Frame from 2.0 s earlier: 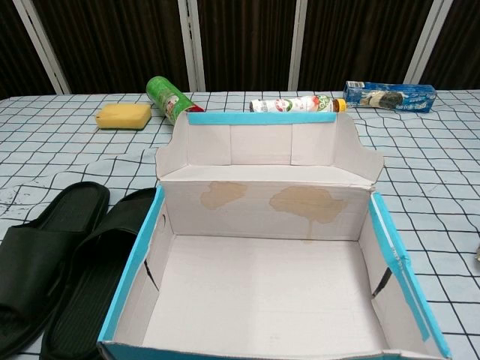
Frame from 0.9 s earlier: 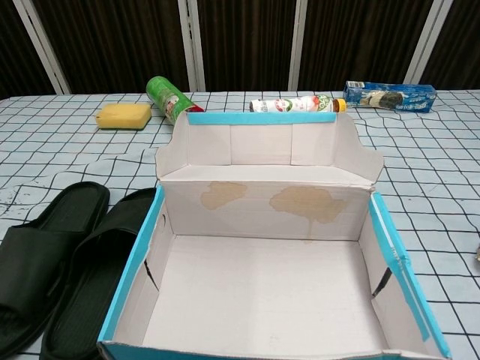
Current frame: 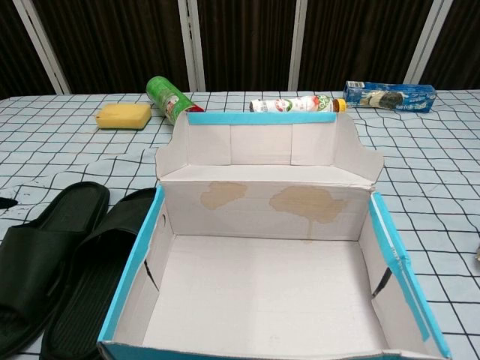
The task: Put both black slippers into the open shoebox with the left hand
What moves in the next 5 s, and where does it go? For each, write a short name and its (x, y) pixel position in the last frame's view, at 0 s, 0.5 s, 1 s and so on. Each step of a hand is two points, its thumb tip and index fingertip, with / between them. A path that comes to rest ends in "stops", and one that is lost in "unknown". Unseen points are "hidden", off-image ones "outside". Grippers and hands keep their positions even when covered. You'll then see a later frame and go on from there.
black slipper: (39, 266) (39, 266) (34, 259) (24, 220) (41, 92) (194, 56) (265, 126) (256, 183) (252, 197) (278, 199) (281, 210)
open blue and white shoebox: (270, 251) (270, 251) (270, 251) (270, 251) (270, 251) (270, 251) (270, 251) (267, 251) (263, 251) (282, 252) (283, 253)
left robot hand: (0, 296)/(17, 202) (0, 301)/(36, 201) (2, 297)/(37, 213) (0, 254)/(20, 181) (17, 114)/(37, 53) (107, 73)/(190, 29) (186, 137)/(271, 135) (179, 193)/(254, 212) (183, 200)/(259, 214) (210, 206)/(286, 220) (219, 221)/(291, 241)

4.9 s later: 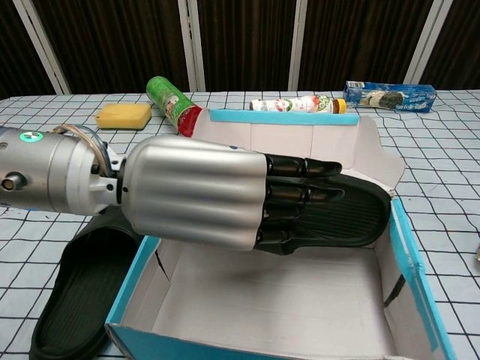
black slipper: (281, 208) (280, 221) (282, 229) (285, 232) stops
open blue and white shoebox: (283, 253) (283, 252) (289, 250) (294, 250) stops
left robot hand: (217, 218)/(291, 237) (223, 234)/(291, 257) (223, 242)/(304, 264) (210, 234)/(319, 249) (144, 171)/(237, 98) (64, 194)/(134, 93) (59, 238)/(121, 165) (80, 242)/(136, 177) (89, 241)/(135, 188) (95, 243)/(137, 193) (99, 239)/(137, 189)

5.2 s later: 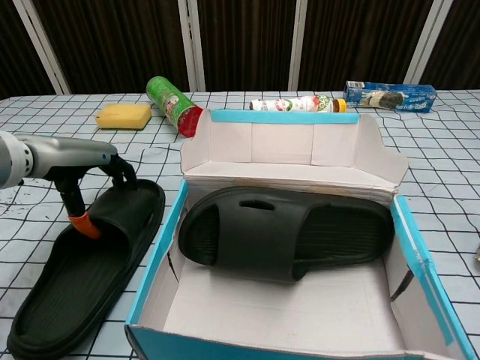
black slipper: (285, 232) (285, 232) (285, 232) (285, 232) (285, 232) (285, 232) (285, 232) (285, 232) (285, 235) (280, 238) (269, 236)
black slipper: (89, 266) (85, 189) (180, 47) (331, 99) (337, 171) (347, 201) (339, 231) (326, 272) (306, 303) (278, 311) (256, 300)
open blue and white shoebox: (294, 250) (294, 250) (294, 250) (294, 250) (294, 250) (294, 250) (294, 250) (294, 250) (293, 253) (285, 257) (274, 255)
left robot hand: (100, 236)/(135, 187) (89, 163)/(131, 120) (160, 37)/(225, 0) (307, 106)/(427, 18) (308, 180)/(461, 102) (323, 213)/(473, 151) (309, 249)/(455, 198) (296, 292)/(433, 253) (285, 322)/(418, 293) (266, 326)/(392, 310) (250, 310)/(372, 303)

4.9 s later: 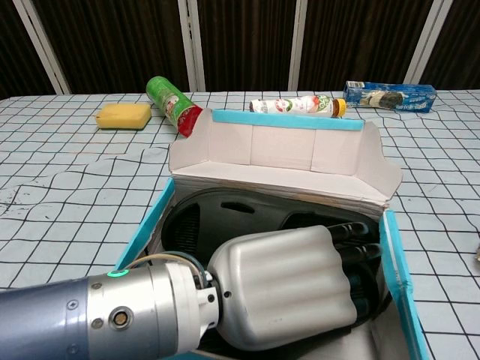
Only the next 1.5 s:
black slipper: (257, 300) (253, 299) (253, 297) (249, 292)
left robot hand: (251, 311)/(367, 307) (244, 304)/(385, 286) (206, 275)/(343, 236) (116, 222)/(234, 160)

